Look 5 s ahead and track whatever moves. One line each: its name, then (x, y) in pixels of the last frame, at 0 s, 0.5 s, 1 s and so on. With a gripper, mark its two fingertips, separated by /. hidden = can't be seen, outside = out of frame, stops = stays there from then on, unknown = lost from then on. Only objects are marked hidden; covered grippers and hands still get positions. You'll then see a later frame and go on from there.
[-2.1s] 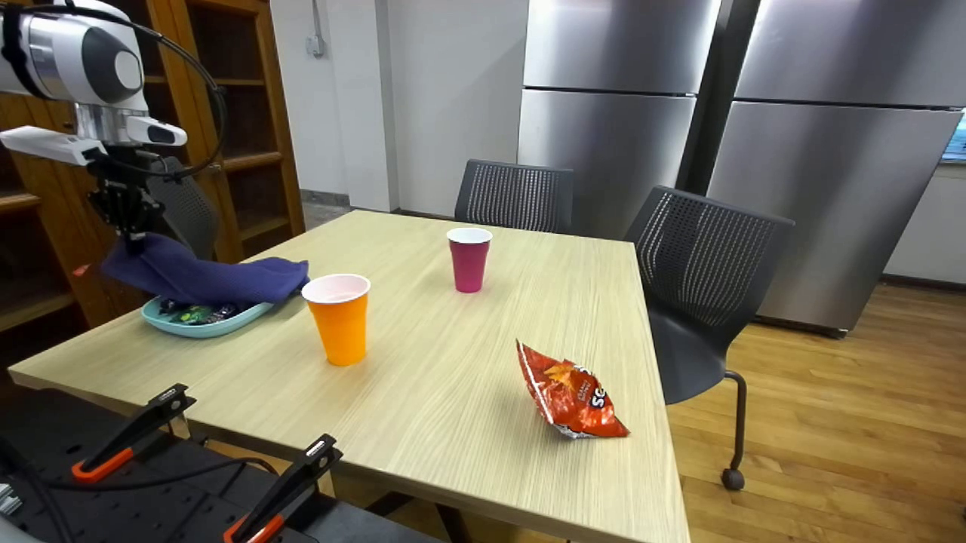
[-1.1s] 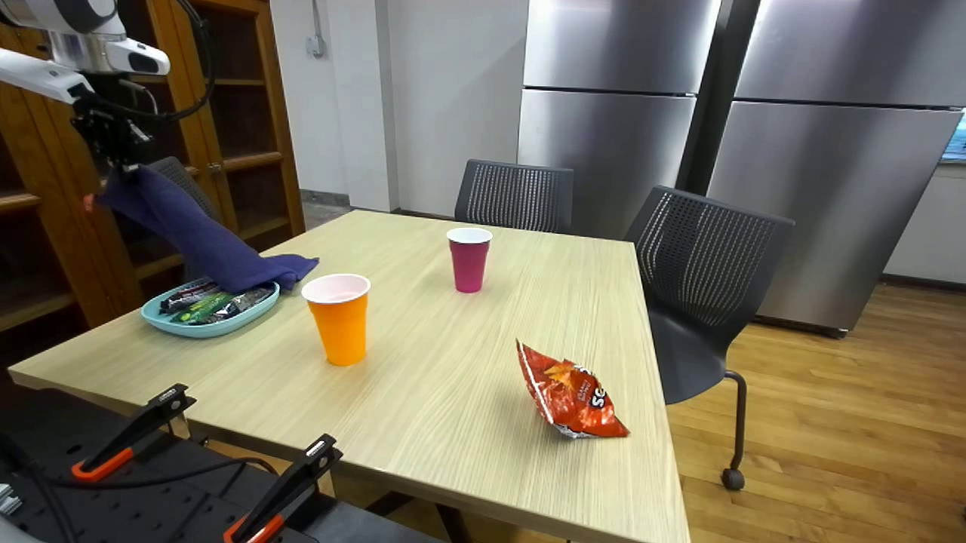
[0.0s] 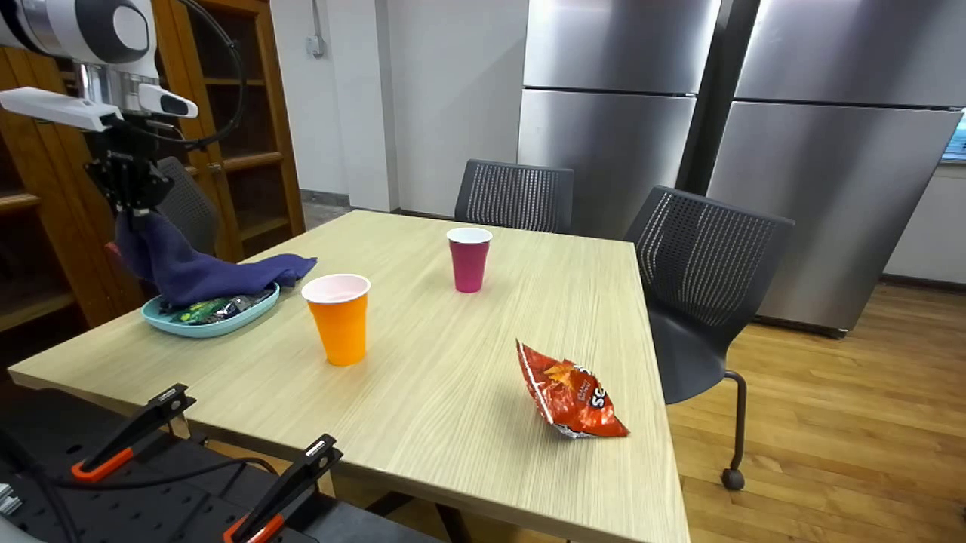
dark blue towel: (196, 265) (198, 268) (214, 276) (220, 279) stops
gripper: (139, 230)/(137, 229) (140, 240)/(138, 240) (171, 264)/(169, 264) (185, 295)/(183, 295) (209, 279)/(186, 281) (252, 238)/(218, 239) (244, 251)/(221, 244) (249, 264)/(234, 250) (255, 278)/(243, 258) (258, 288)/(249, 266) (256, 293)/(251, 270)

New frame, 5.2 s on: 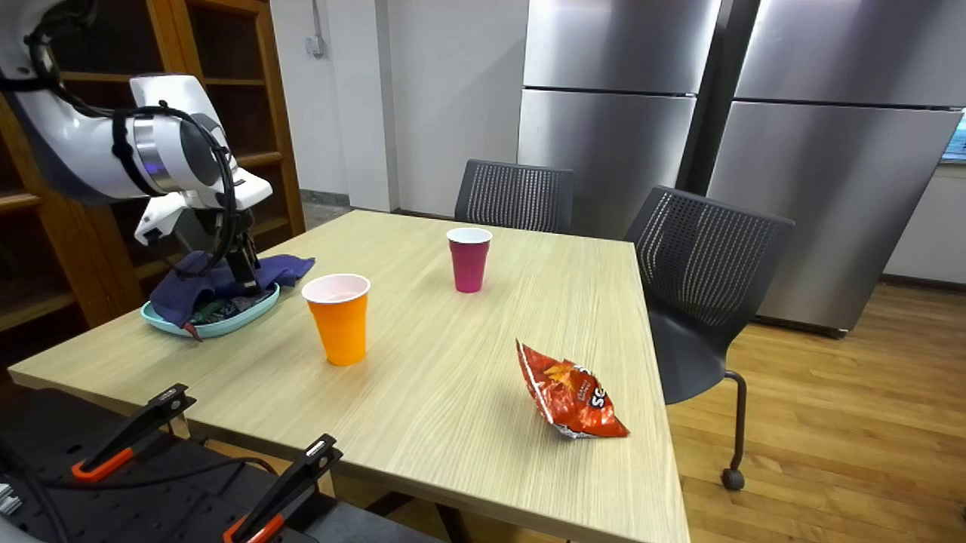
dark blue towel: (220, 282) (220, 282) (220, 281) (217, 279) (210, 283) (204, 288) (205, 288) (206, 296) stops
gripper: (258, 293)/(253, 269) (263, 289)/(262, 279) (257, 279)/(257, 278) (245, 253)/(244, 252) (253, 239)/(253, 238) (243, 252)/(242, 251) (262, 249)/(261, 248) (267, 259)/(258, 256) (269, 250)/(248, 243) (266, 239)/(245, 230) (269, 224)/(249, 213)

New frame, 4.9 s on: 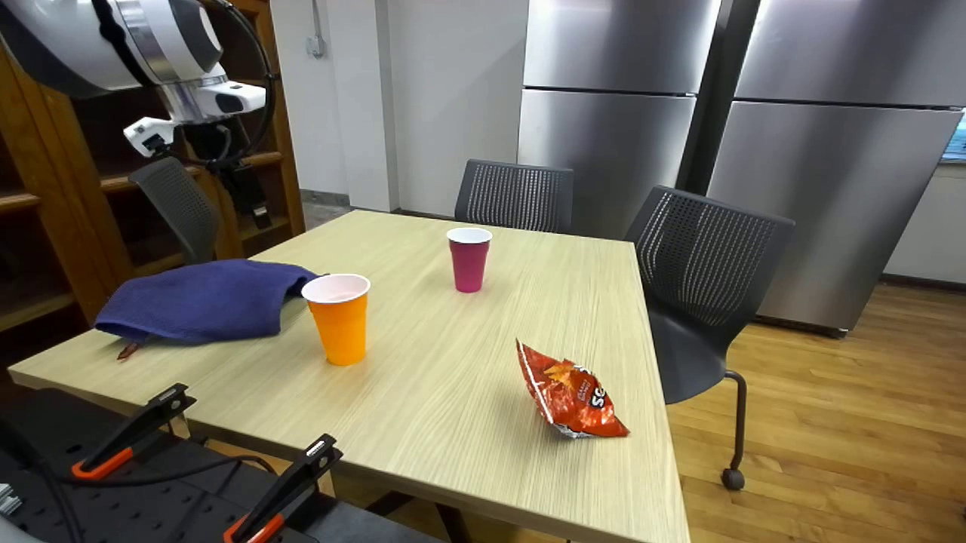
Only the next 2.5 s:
gripper: (267, 227)/(247, 216) (283, 209)/(260, 196) (312, 210)/(278, 199) (328, 208)/(286, 199) stops

